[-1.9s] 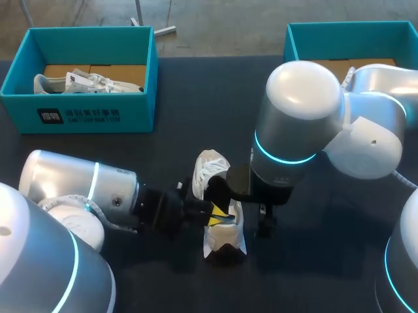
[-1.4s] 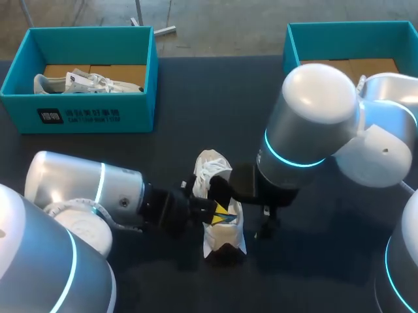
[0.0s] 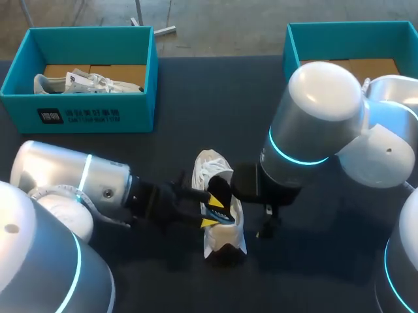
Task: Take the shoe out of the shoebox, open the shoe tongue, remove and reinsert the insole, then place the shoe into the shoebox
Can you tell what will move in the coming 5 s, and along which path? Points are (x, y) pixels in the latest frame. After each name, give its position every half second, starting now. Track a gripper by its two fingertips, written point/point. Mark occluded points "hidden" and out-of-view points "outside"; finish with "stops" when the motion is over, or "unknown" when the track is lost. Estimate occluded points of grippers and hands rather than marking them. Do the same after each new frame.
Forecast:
robot's left gripper: (222, 208)/(217, 220) (206, 208)/(201, 217) (198, 203)/(198, 204) (199, 201)/(199, 201) (200, 206)/(199, 207) (210, 203)/(209, 203) (213, 205)/(212, 205) (213, 211)/(212, 210) (210, 220)/(209, 220) (210, 223)/(210, 223) (211, 229)/(210, 229)
robot's right gripper: (261, 235)/(260, 200) (261, 235)/(260, 200) (269, 234)/(267, 200) (296, 228)/(294, 195) (308, 229)/(307, 196) (337, 221)/(338, 190) (340, 223)/(341, 192) stops

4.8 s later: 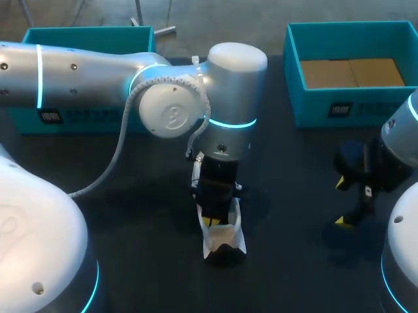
robot's left gripper: (210, 226)/(209, 226) (217, 229)/(217, 229) (222, 221)/(221, 221) (209, 231)/(209, 231) (216, 232)/(216, 232) (223, 226)/(222, 226) (217, 238)/(217, 238) (226, 230)/(225, 230) (221, 216)/(220, 216) (216, 214)/(213, 214) (217, 213)/(213, 214)

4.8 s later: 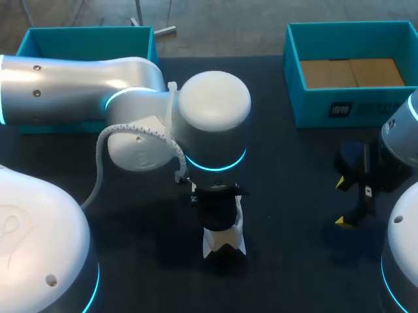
robot's left gripper: (216, 215)/(211, 215) (221, 213)/(212, 215) (233, 211)/(200, 218) (236, 208)/(201, 215) (235, 200)/(200, 206) (235, 192)/(200, 198) (233, 171)/(199, 178) (226, 161)/(199, 168) (215, 168)/(201, 172) (220, 191)/(208, 193) (223, 190)/(211, 192)

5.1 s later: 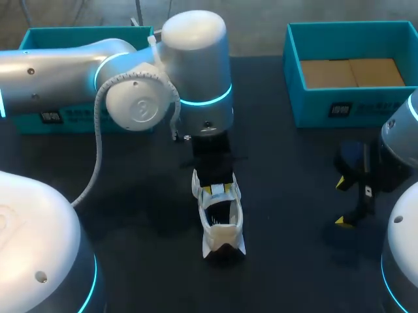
robot's left gripper: (223, 190)/(211, 192) (224, 183)/(211, 186) (221, 189)/(208, 191) (226, 190)/(212, 192) (225, 176)/(199, 184) (230, 171)/(193, 183) (231, 180)/(202, 201) (226, 179)/(214, 209) (230, 200)/(236, 232) (224, 214)/(233, 246) (224, 225)/(231, 258)

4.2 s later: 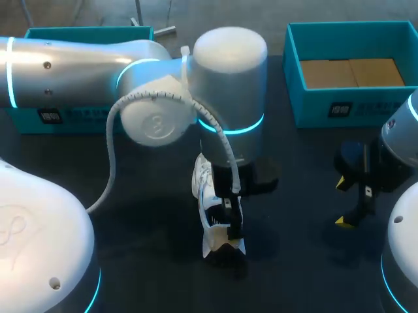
white and beige sneaker: (220, 206) (220, 206) (220, 206) (220, 204) (220, 203) (225, 183) (209, 140) (194, 101) (174, 67) (154, 43) (144, 31)
black and blue insole: (219, 209) (219, 209) (219, 209) (219, 208) (219, 207) (223, 188) (207, 145) (192, 103) (172, 64) (151, 34) (142, 19)
robot's left gripper: (227, 207)/(234, 240) (223, 218)/(231, 250) (225, 229)/(231, 262) (225, 236)/(230, 263) (227, 246)/(229, 254) (228, 231)/(230, 237) (215, 183)/(217, 189) (201, 141)/(202, 146) (176, 96)/(177, 100) (141, 63)/(141, 67) (130, 45)/(129, 48)

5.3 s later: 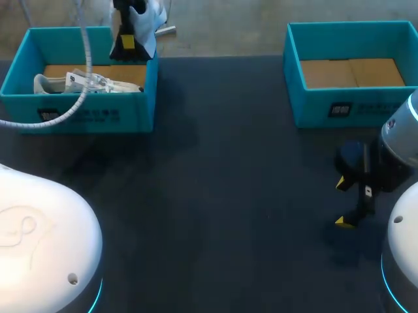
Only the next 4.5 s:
white and beige sneaker: (138, 23) (111, 12) (89, 5) (74, 5) (72, 5) (70, 4) (70, 3) (74, 6) (78, 19) (78, 22)
robot's left gripper: (130, 44)/(129, 47) (96, 14)/(95, 17) (75, 1)/(74, 4) (57, 4)/(55, 6) (48, 2)/(44, 4) (43, 0)/(38, 2) outside (22, 0)/(16, 0) (28, 17)/(21, 17) (25, 19)/(19, 19)

